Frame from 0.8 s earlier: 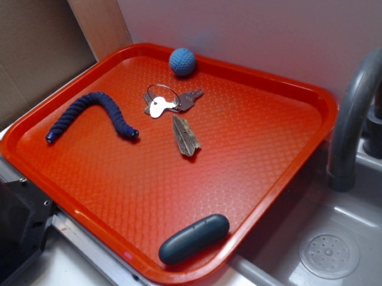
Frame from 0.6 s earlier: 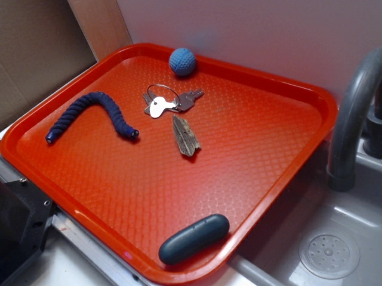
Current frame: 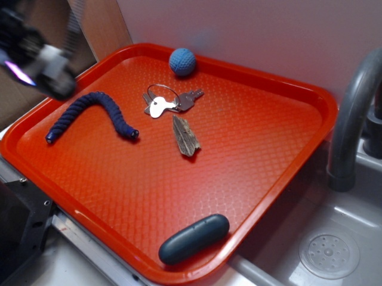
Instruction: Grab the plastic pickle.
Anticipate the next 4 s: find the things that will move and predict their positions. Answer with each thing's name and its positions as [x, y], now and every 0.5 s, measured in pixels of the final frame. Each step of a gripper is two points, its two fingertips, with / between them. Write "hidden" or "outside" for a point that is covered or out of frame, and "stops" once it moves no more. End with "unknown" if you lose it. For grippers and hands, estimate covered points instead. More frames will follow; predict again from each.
dark green plastic pickle: [194, 239] [194, 239] [194, 239] [194, 239] [194, 239] [192, 237] [183, 225] [178, 220] [176, 219]
robot's right gripper: [53, 85]/[77, 96] [160, 157]/[191, 176] [182, 201]/[210, 232] [187, 206]/[215, 238] [188, 223]/[213, 257] [190, 223]/[213, 261] [168, 209]/[186, 248] [201, 202]/[209, 246] [204, 212]/[208, 242]

